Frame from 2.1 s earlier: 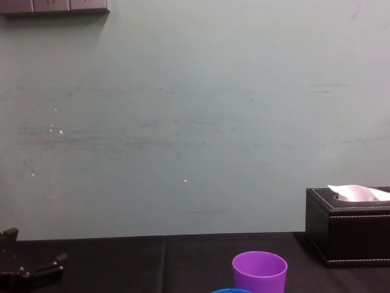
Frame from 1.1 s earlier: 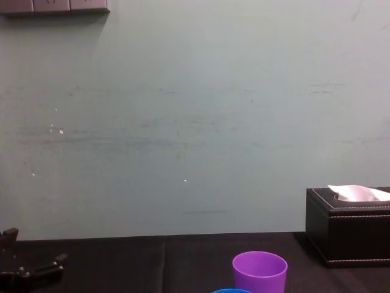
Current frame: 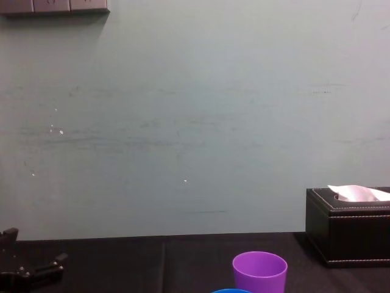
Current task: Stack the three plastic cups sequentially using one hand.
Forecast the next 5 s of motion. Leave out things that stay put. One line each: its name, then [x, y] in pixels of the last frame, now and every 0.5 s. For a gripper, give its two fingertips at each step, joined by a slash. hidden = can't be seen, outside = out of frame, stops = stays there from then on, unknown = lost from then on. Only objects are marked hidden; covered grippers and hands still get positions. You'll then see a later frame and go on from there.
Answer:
yellow-green plastic cup: hidden hidden hidden [352, 276] [329, 238] [299, 212] [280, 217] [266, 230] [263, 245] [263, 246] [261, 268]
right gripper: outside outside outside outside [312, 234]/[337, 214] [280, 204]/[306, 188] [262, 211]/[287, 194] [248, 223]/[273, 204] [244, 240]/[270, 220] [245, 241]/[271, 221] [243, 243]/[272, 218]

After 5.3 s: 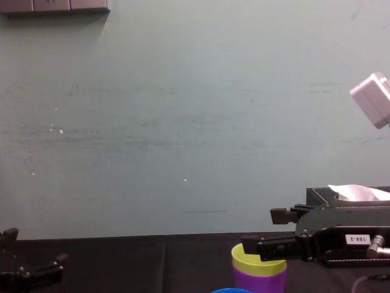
right gripper: [243, 244]/[272, 216] [258, 245]/[286, 214] [296, 288]/[319, 245] [289, 292]/[314, 285] outside outside [222, 292]/[251, 292] [210, 292]/[238, 292] [210, 292]/[236, 292] [212, 292]/[236, 292] [214, 292]/[239, 292]

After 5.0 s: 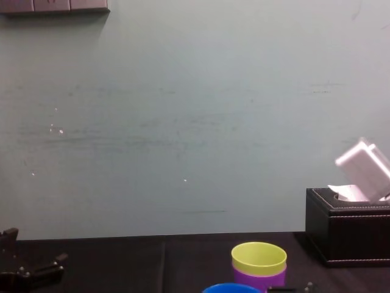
blue plastic cup: [233, 292] [245, 260] [258, 228] [267, 204] [262, 215] [261, 227] [261, 235] [261, 242] [260, 273] stops
right gripper: [214, 292]/[239, 292] [229, 258]/[253, 252] [244, 223]/[267, 211] [255, 197]/[277, 181] [249, 208]/[271, 192] [248, 221]/[269, 204] [248, 229]/[269, 212] [247, 229]/[270, 210] [246, 230]/[272, 207] [246, 230]/[272, 206] [262, 220]/[291, 196]

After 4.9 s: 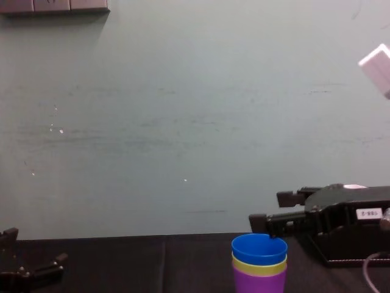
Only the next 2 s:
right gripper: [250, 223]/[278, 200] [307, 205]/[341, 183] [364, 234]/[389, 208] [372, 249]/[389, 222] [373, 258]/[389, 231]

